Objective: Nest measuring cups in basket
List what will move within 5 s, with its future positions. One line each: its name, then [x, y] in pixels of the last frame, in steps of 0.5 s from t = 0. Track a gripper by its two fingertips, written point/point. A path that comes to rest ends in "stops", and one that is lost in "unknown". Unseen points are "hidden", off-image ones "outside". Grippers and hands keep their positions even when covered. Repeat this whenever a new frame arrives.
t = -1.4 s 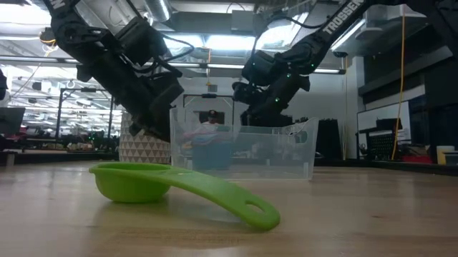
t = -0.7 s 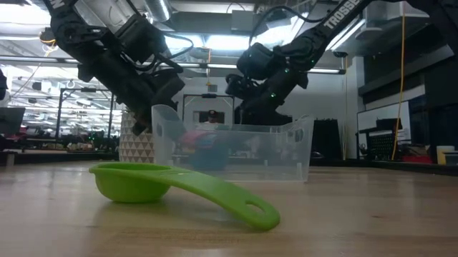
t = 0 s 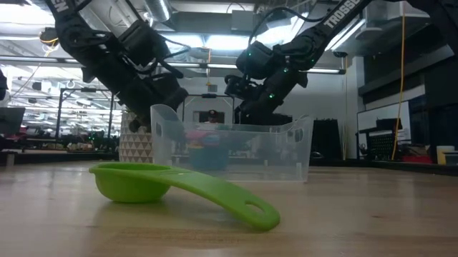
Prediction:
red measuring cup: [201, 136] [201, 137] [201, 137] [201, 137] [199, 137] [196, 137] [194, 138] stops
robot's left gripper: [185, 140]/[186, 140] [180, 146]/[180, 146] [180, 150]/[180, 150] [182, 155]/[182, 155] [185, 154]/[185, 153] [187, 150]/[187, 150] [186, 145]/[187, 145] [185, 122]/[185, 122] [182, 74]/[183, 73] [185, 35]/[185, 35] [66, 20]/[68, 17]
robot's right gripper: [228, 148]/[226, 144] [230, 148]/[227, 144] [242, 150]/[239, 146] [235, 144]/[234, 140] [227, 142]/[227, 138] [227, 143]/[226, 139] [230, 145]/[229, 142] [248, 131]/[242, 130] [259, 89]/[255, 90] [272, 91]/[269, 92] [272, 93]/[269, 94]

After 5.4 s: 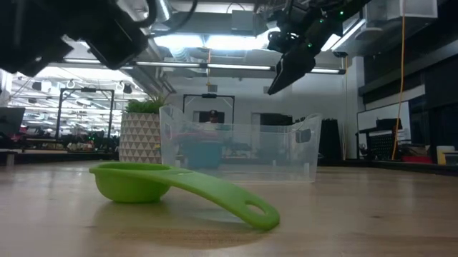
green measuring cup: [174, 190] [174, 190] [174, 190] [174, 190] [172, 189] [153, 181] [111, 141] [153, 55] [184, 81] [197, 86] [205, 87]
robot's left gripper: [10, 67]/[26, 54] [96, 103]/[121, 90] [87, 155]/[119, 142] [92, 177]/[124, 165] [82, 181]/[112, 172] [94, 178]/[99, 176] [79, 143]/[79, 143] [155, 56]/[155, 56] [191, 85]/[191, 85] [203, 73]/[203, 73] [216, 75]/[216, 75]

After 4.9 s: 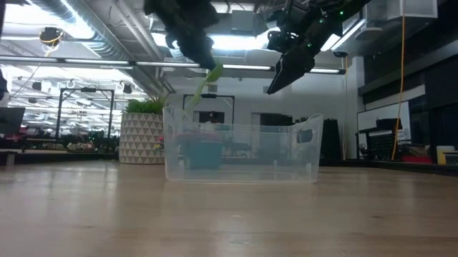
green measuring cup: [206, 82] [200, 106] [197, 116] [196, 122] [195, 128] [197, 134] stops
robot's left gripper: [216, 70]/[216, 70] [208, 103]/[208, 103] [207, 108]/[206, 108] [210, 109]/[210, 109] [206, 124]/[206, 124] [210, 123]/[208, 123] [216, 123]/[212, 123] [213, 115]/[209, 113] [206, 115]/[203, 114] [190, 135]/[187, 134] [184, 137]/[182, 137]

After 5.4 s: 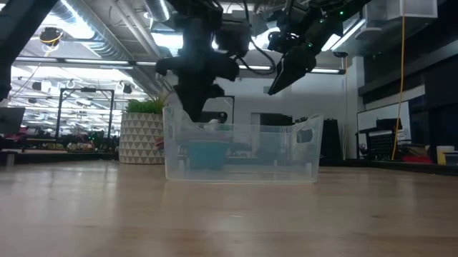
robot's left gripper: [193, 124]/[192, 124] [190, 125]/[190, 125] [178, 143]/[178, 143] [179, 144]/[179, 144] [180, 119]/[180, 119] [166, 74]/[166, 74] [165, 75]/[167, 73] [161, 76]/[167, 73] [162, 75]/[169, 74] [165, 59]/[171, 40] [173, 101]/[179, 80]
robot's right gripper: [272, 93]/[269, 95] [272, 93]/[269, 95] [272, 93]/[269, 95] [274, 91]/[271, 93] [292, 59]/[279, 69] [294, 76]/[281, 84] stops

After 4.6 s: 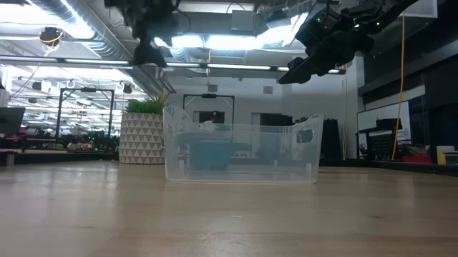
green measuring cup: [203, 136] [203, 136] [203, 136] [203, 136] [203, 136] [203, 136] [203, 136] [203, 136] [203, 136] [205, 127] [207, 124]
red measuring cup: [203, 141] [203, 141] [203, 141] [203, 141] [203, 141] [203, 141] [204, 141] [204, 141] [204, 141] [205, 136] [207, 131]
robot's left gripper: [166, 65]/[172, 45] [174, 108]/[181, 88] [173, 131]/[183, 112] [171, 140]/[181, 120] [178, 150]/[189, 128] [195, 153]/[202, 127] [198, 155]/[206, 130] [199, 153]/[207, 130] [200, 150]/[205, 133] [201, 147]/[204, 135] [203, 141]/[206, 134]

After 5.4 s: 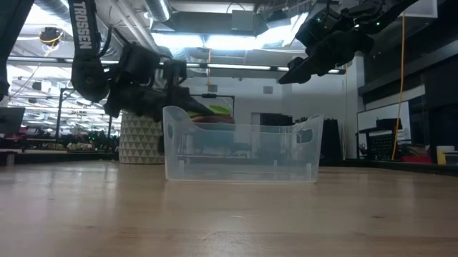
green measuring cup: [211, 112] [212, 92] [224, 54] [252, 14] hidden hidden [214, 25] [226, 50] [235, 71] [237, 77] [240, 84]
clear plastic basket: [243, 150] [243, 150] [243, 150] [243, 150] [243, 150] [243, 150] [243, 150] [249, 150] [257, 151] [263, 151] [269, 151]
teal measuring cup: [212, 139] [219, 113] [236, 74] [264, 45] [267, 33] [226, 37] [221, 70] [227, 105] [233, 123] [236, 129] [239, 135]
red measuring cup: [212, 119] [214, 97] [227, 58] [255, 20] hidden hidden [215, 34] [226, 59] [235, 79] [237, 85] [239, 92]
purple measuring cup: [212, 124] [215, 101] [229, 61] [257, 25] hidden hidden [215, 41] [225, 65] [234, 85] [236, 92] [239, 98]
yellow measuring cup: [212, 127] [215, 103] [230, 64] [258, 29] hidden hidden [216, 47] [226, 71] [235, 91] [237, 97] [239, 104]
robot's left gripper: [211, 122]/[212, 114] [219, 95]/[219, 87] [235, 54]/[234, 45] [264, 16]/[263, 5] outside outside [238, 16]/[242, 1] [249, 75]/[253, 60] [259, 88]/[263, 73] [261, 94]/[265, 81] [263, 107]/[267, 93]

